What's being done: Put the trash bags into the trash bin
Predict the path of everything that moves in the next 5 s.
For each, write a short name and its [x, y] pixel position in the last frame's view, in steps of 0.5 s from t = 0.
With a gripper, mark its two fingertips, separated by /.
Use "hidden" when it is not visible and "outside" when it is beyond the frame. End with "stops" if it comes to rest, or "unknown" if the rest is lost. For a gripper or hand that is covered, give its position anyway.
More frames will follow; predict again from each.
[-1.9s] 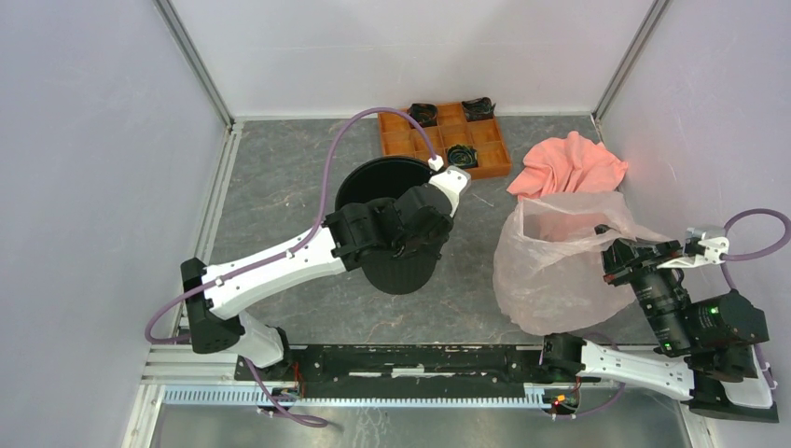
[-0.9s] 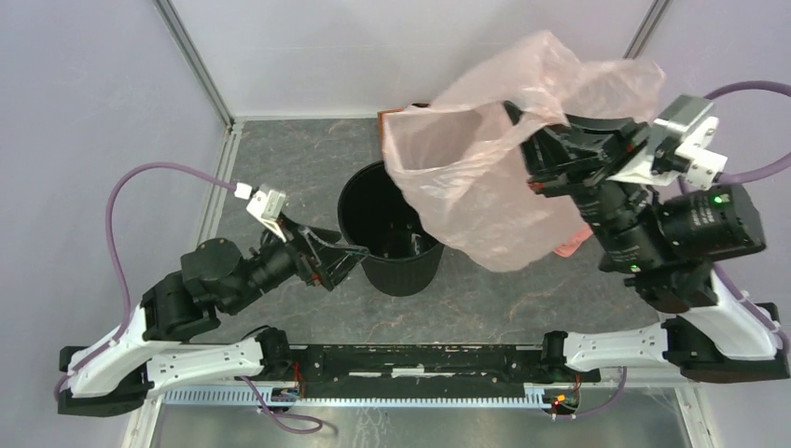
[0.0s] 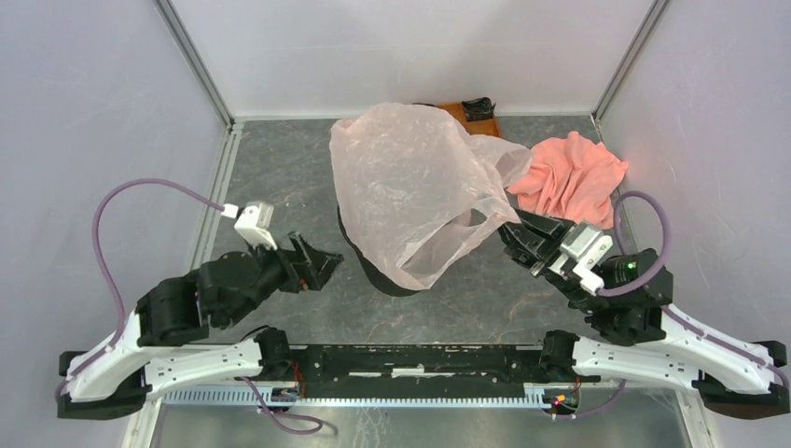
translucent pink trash bag: [415, 193] [420, 183] [418, 189] [413, 202] [414, 203] [414, 200] [413, 198] [413, 196] [415, 190] [403, 194] [387, 192]
robot's left gripper: [312, 254]/[342, 255] [310, 168]/[351, 166] [346, 89]/[386, 84] [375, 160]/[394, 161] [393, 205]/[411, 206] [388, 197]/[417, 199] [335, 165]/[370, 166] [336, 245]/[348, 264] [384, 210]/[396, 214] [377, 219]/[392, 221] [329, 220]/[352, 232]
robot's right gripper: [475, 193]/[475, 193] [476, 207]/[476, 207] [468, 216]/[468, 216] [460, 223]/[460, 223] [438, 186]/[438, 186] [438, 180]/[438, 180] [454, 177]/[454, 177] [437, 179]/[437, 179] [439, 180]/[439, 180] [406, 189]/[406, 189] [376, 183]/[376, 183]

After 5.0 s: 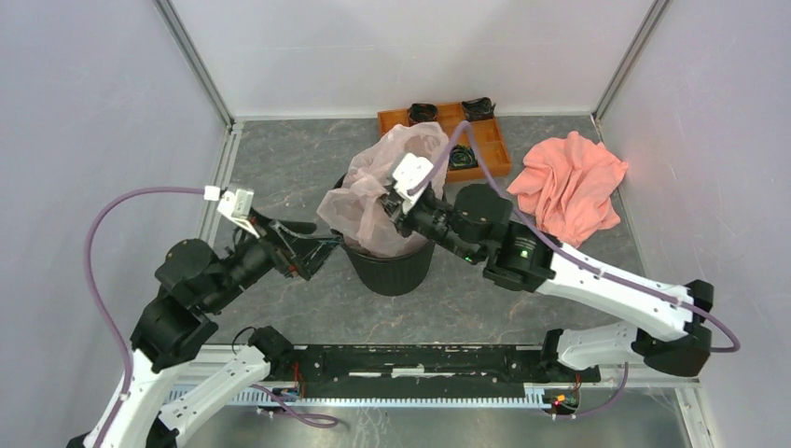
translucent pink trash bag: [386, 192] [382, 208] [384, 214] [385, 217] [388, 216] [389, 213] [385, 208] [384, 202] [387, 199] [388, 198] [386, 177]
black trash bin: [388, 226] [386, 226] [387, 226] [386, 226] [388, 226] [388, 226] [387, 225] [387, 225] [387, 225] [389, 224] [392, 206]
robot's left gripper: [318, 223]/[342, 234] [294, 240]/[322, 247] [292, 249]/[319, 256] [301, 245]/[327, 249] [339, 210]/[365, 221] [355, 214]/[371, 222] [365, 195]/[365, 195] [359, 163]/[359, 163] [337, 144]/[337, 144] [327, 181]/[327, 181] [345, 215]/[345, 215]
robot's right gripper: [369, 187]/[369, 187] [367, 215]/[367, 215] [371, 238]/[371, 238] [374, 216]/[374, 216] [372, 213]/[374, 210] [378, 212]/[379, 209] [381, 230]/[393, 195] [384, 216]/[390, 197] [407, 243]/[407, 243] [426, 240]/[426, 240] [433, 209]/[433, 209]

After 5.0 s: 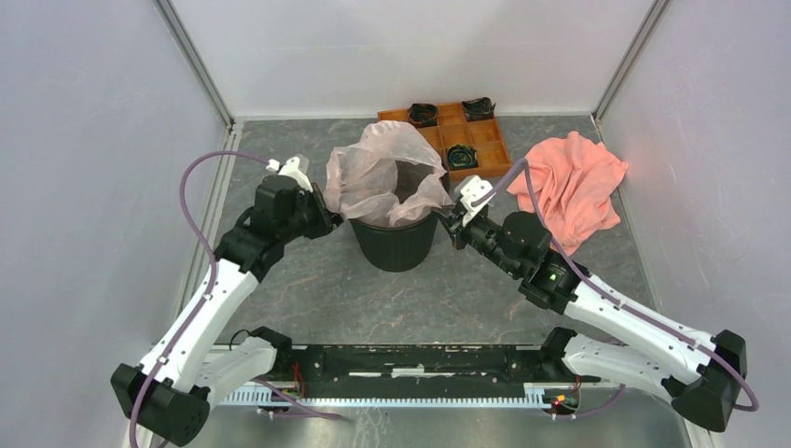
translucent pink trash bag: [386, 176] [394, 185] [396, 187] [396, 188] [395, 189] [391, 188] [386, 189] [384, 189] [382, 194] stops
robot's left gripper: [345, 216]/[345, 216] [332, 212]/[332, 212] [287, 209]/[312, 204] [294, 198]/[328, 200] [286, 180]/[325, 183] [293, 186]/[313, 184] [276, 182]/[276, 182] [267, 192]/[267, 192] [261, 216]/[261, 216] [276, 223]/[276, 223] [291, 204]/[298, 203]
robot's right gripper: [434, 206]/[434, 206] [474, 219]/[475, 218] [460, 232]/[487, 215] [457, 240]/[491, 233] [467, 228]/[486, 242] [449, 227]/[456, 233] [460, 240]/[460, 240] [481, 233]/[481, 233] [460, 259]/[460, 259] [469, 252]/[472, 251] [459, 242]/[490, 228]

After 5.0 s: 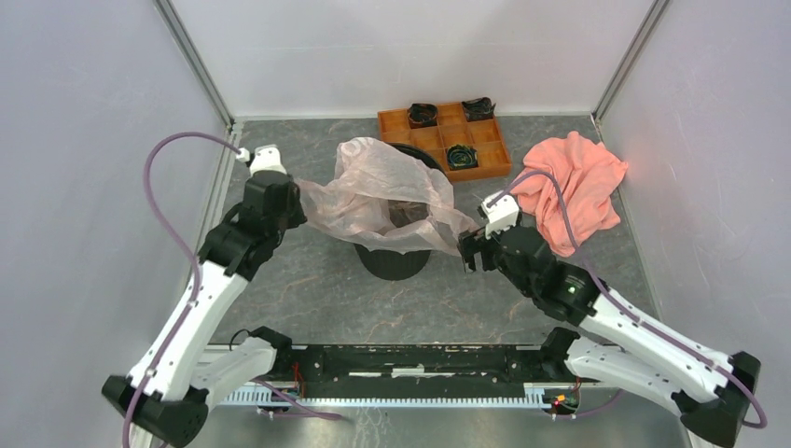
translucent pink trash bag: [383, 200] [384, 202] [392, 203] [398, 209] [396, 218] [393, 217] [394, 211] [395, 210] [397, 210] [399, 208] [403, 200]
robot's left gripper: [287, 205]/[297, 203] [262, 204]/[298, 201] [294, 198]/[325, 199] [306, 203]/[326, 205] [317, 202]/[324, 203] [286, 195]/[316, 197] [303, 179]/[339, 182] [295, 187]/[331, 192] [308, 195]/[342, 201] [311, 191]/[329, 192] [325, 170]/[325, 170]
robot's right gripper: [459, 243]/[491, 228] [456, 228]/[490, 202] [382, 133]/[418, 117] [356, 152]/[367, 148] [371, 187]/[381, 182] [360, 198]/[378, 187] [391, 149]/[425, 123] [430, 205]/[456, 172] [426, 192]/[446, 168] [439, 169]/[440, 169] [439, 158]/[441, 157]

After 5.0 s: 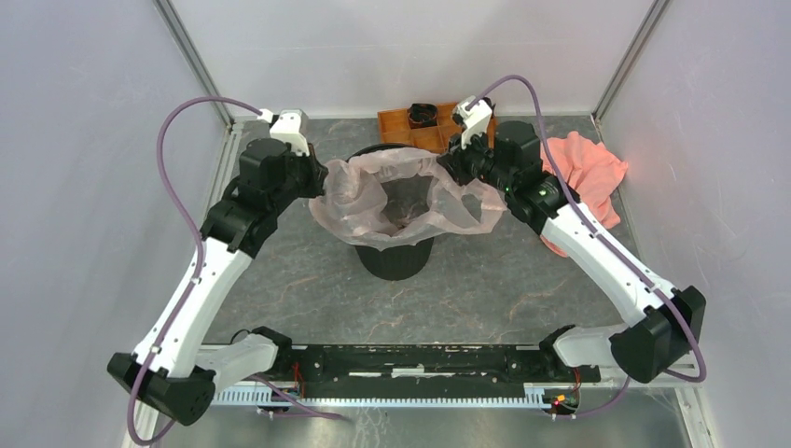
translucent pink trash bag: [403, 199] [397, 198] [396, 199] [393, 197] [390, 198] [388, 202] [388, 201] [389, 204] stops
robot's left gripper: [326, 169]/[326, 169] [325, 165]/[325, 165] [326, 182]/[326, 182] [322, 178]/[322, 178] [317, 171]/[317, 171] [295, 204]/[311, 200] [288, 222]/[312, 213] [332, 245]/[345, 238] [344, 265]/[352, 260] [349, 267]/[356, 262] [338, 270]/[347, 264]
robot's right gripper: [440, 156]/[441, 155] [445, 154]/[447, 153] [440, 157]/[441, 156] [439, 158]/[440, 157] [438, 176]/[440, 175] [455, 161]/[479, 152] [456, 212]/[485, 204] [441, 222]/[458, 217] [438, 242]/[454, 238] [437, 250]/[456, 244] [474, 207]/[508, 196]

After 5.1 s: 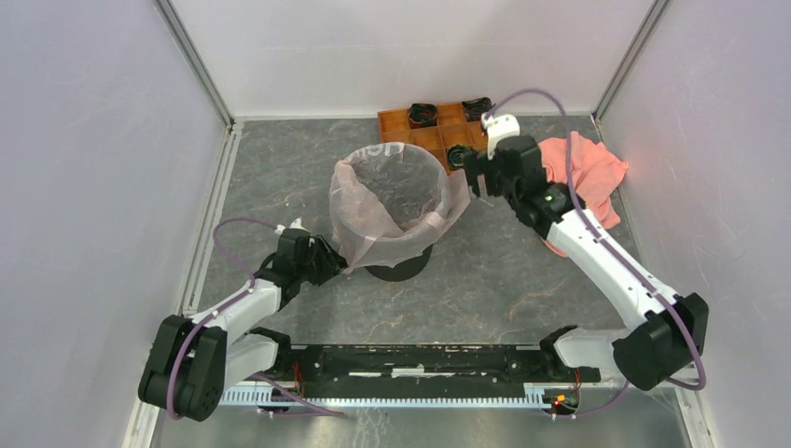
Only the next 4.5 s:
robot's right gripper: [474, 177]/[511, 166] [446, 170]/[481, 155] [368, 166]/[395, 144] [359, 207]/[369, 195] [368, 198]/[396, 171] [385, 208]/[395, 197] [375, 231]/[380, 225] [374, 220]/[387, 205] [379, 226]/[383, 221] [382, 238]/[384, 236]

